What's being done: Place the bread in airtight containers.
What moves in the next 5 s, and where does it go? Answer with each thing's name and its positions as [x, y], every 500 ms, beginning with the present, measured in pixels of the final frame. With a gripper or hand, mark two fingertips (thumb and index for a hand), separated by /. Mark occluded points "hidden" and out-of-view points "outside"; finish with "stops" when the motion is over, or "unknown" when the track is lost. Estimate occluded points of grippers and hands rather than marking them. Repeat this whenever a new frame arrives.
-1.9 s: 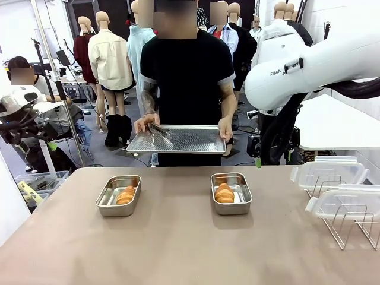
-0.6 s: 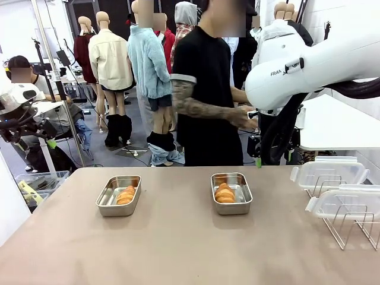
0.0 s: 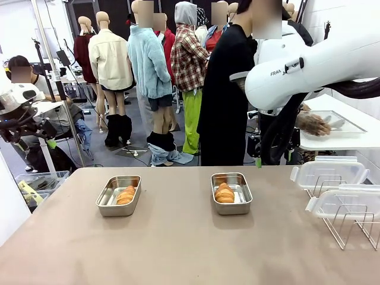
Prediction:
hand on the left: [325, 121]/[330, 130] [273, 138]/[274, 146] [220, 155]/[218, 163] [165, 164]/[161, 172] [160, 165]/[157, 173] [155, 165]/[152, 173] [157, 166]/[154, 173] [164, 165]/[160, 173] stops
hand on the right: [308, 110]/[311, 109] [285, 128]/[288, 130] [262, 146]/[265, 152] [242, 163]/[245, 166] [233, 165]/[237, 169] [225, 166]/[229, 172] [225, 166]/[229, 173] [230, 166]/[234, 173] stops
robot's right gripper: [286, 161]/[258, 167] [286, 161]/[258, 167] [286, 161]/[258, 167] [286, 161]/[258, 167] [286, 161]/[258, 167] [286, 161]/[258, 167] [286, 161]/[258, 167] [297, 159]/[273, 174] [307, 168]/[303, 190] [327, 184]/[331, 203] [335, 188]/[339, 208]

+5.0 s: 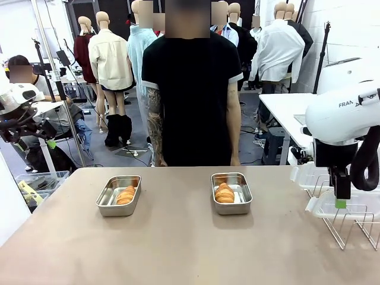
clear plastic lid: [349, 203] [349, 203] [349, 203] [349, 202] [349, 201] [350, 199] [346, 194] [329, 165] [312, 136] [268, 107] [255, 102]
hand on the left: [166, 165]/[163, 173] [167, 165]/[163, 173] [168, 165]/[164, 173] [168, 165]/[165, 173] [168, 165]/[165, 173] [169, 165]/[165, 173] [169, 165]/[165, 173] [169, 165]/[165, 173] [169, 165]/[165, 173] [190, 145]/[190, 154] [224, 105]/[239, 121]
hand on the right: [231, 166]/[235, 173] [232, 166]/[235, 173] [232, 166]/[236, 173] [232, 166]/[236, 173] [232, 166]/[236, 173] [233, 166]/[236, 173] [233, 166]/[236, 173] [233, 166]/[236, 173] [233, 166]/[236, 173] [247, 150]/[248, 159] [253, 115]/[268, 129]
robot's right gripper: [335, 188]/[339, 208] [335, 187]/[340, 207] [345, 185]/[355, 205] [342, 190]/[349, 204] [343, 197]/[345, 200] [343, 196]/[343, 197] [343, 196]/[344, 197] [331, 175]/[332, 176] [299, 131]/[299, 132] [258, 98]/[258, 99] [248, 97]/[248, 99]

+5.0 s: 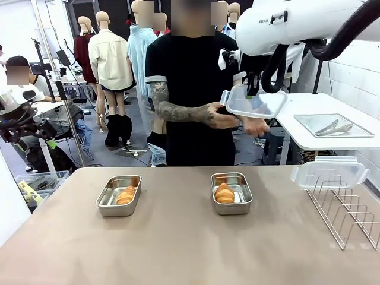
clear plastic lid: [255, 102] [256, 99] [255, 99] [248, 107] [237, 115] [211, 129] [191, 133] [176, 133] [170, 136] [204, 160] [228, 181]
hand on the left: [224, 105]/[239, 121] [231, 102]/[243, 106] [231, 103]/[243, 107] [224, 106]/[235, 111] [215, 108]/[223, 114] [196, 125]/[191, 127] [175, 130]/[179, 136] [159, 129]/[167, 137] [159, 132]/[164, 140] [190, 156]/[186, 163] [213, 176]/[202, 182]
hand on the right: [253, 115]/[268, 129] [261, 107]/[270, 116] [261, 107]/[269, 115] [254, 116]/[262, 128] [246, 118]/[248, 134] [225, 120]/[232, 129] [205, 131]/[201, 138] [192, 131]/[188, 139] [186, 134]/[183, 141] [219, 157]/[224, 161] [242, 176]/[254, 179]
robot's right gripper: [248, 97]/[248, 99] [248, 95]/[248, 96] [247, 96]/[247, 97] [259, 89]/[260, 98] [303, 108]/[308, 121] [322, 130]/[329, 143] [324, 131]/[333, 144] stops

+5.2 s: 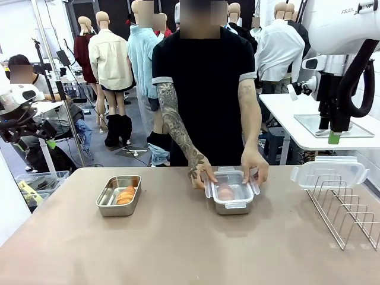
hand on the left: [216, 181]/[205, 187] [217, 181]/[208, 191] [216, 182]/[211, 192] [228, 185]/[223, 202] [246, 190]/[243, 208] [219, 175]/[212, 193] [170, 158]/[160, 170] [154, 165]/[150, 173] [152, 166]/[148, 173] [158, 165]/[154, 173] [166, 165]/[162, 173]
hand on the right: [245, 182]/[258, 186] [245, 182]/[255, 189] [245, 183]/[251, 184] [238, 177]/[246, 184] [233, 173]/[238, 177] [233, 168]/[244, 171] [229, 164]/[242, 165] [224, 166]/[227, 172] [222, 166]/[226, 173] [227, 166]/[231, 173] [232, 166]/[236, 173]
robot's right gripper: [324, 131]/[332, 144] [324, 131]/[332, 144] [324, 131]/[332, 144] [324, 131]/[332, 144] [324, 131]/[332, 144] [324, 131]/[332, 144] [324, 131]/[332, 144] [324, 131]/[332, 144] [324, 131]/[332, 144] [323, 136]/[331, 148] [327, 146]/[335, 158]

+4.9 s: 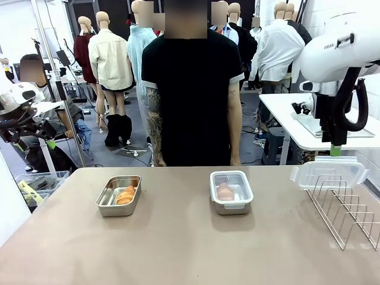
clear plastic lid: [330, 175] [330, 175] [330, 175] [329, 173] [329, 172] [328, 170] [328, 170] [327, 169] [327, 162] [321, 124] [301, 97]
hand on the left: [165, 165]/[161, 173] [169, 165]/[165, 173] [169, 165]/[166, 173] [169, 165]/[166, 173] [169, 165]/[166, 173] [169, 165]/[166, 173] [169, 165]/[166, 173] [169, 165]/[166, 173] [170, 165]/[166, 173] [171, 165]/[167, 173] [191, 149]/[190, 161]
hand on the right: [231, 166]/[235, 173] [234, 166]/[238, 173] [235, 166]/[239, 173] [235, 166]/[239, 173] [235, 166]/[239, 173] [235, 166]/[239, 173] [235, 166]/[239, 173] [235, 166]/[239, 173] [235, 166]/[239, 173] [235, 166]/[239, 173] [247, 150]/[254, 157]
robot's right gripper: [327, 144]/[334, 157] [328, 151]/[337, 163] [322, 155]/[329, 166] [315, 157]/[321, 168] [316, 160]/[321, 169] [316, 164]/[318, 168] [317, 166]/[317, 167] [316, 165]/[316, 166] [317, 155]/[317, 156] [318, 119]/[319, 120] [281, 91]/[282, 92]

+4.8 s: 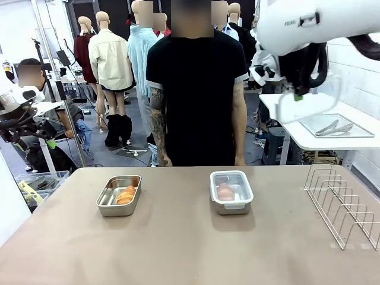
clear plastic lid: [307, 100] [292, 93] [282, 91] [275, 92] [268, 94] [254, 94] [227, 99] [195, 114] [174, 127] [165, 136] [155, 145]
hand on the left: [172, 165]/[168, 173] [218, 125]/[223, 144] [238, 108]/[248, 126] [242, 106]/[253, 116] [245, 104]/[258, 106] [234, 101]/[248, 109] [210, 95]/[217, 111] [180, 107]/[186, 118] [160, 125]/[172, 131] [155, 134]/[154, 139] [149, 142]/[137, 148]
hand on the right: [235, 166]/[239, 173] [264, 127]/[275, 134] [275, 107]/[287, 113] [273, 101]/[284, 103] [271, 95]/[280, 93] [258, 90]/[262, 91] [234, 89]/[230, 94] [209, 105]/[202, 113] [194, 121]/[187, 131] [182, 131]/[181, 139] [170, 142]/[176, 147]
robot's right gripper: [299, 100]/[300, 102] [274, 89]/[275, 90] [274, 89]/[275, 90] [265, 90]/[266, 91] [265, 89]/[266, 91] [279, 84]/[291, 93] [304, 87]/[326, 102] [312, 106]/[333, 118] stops

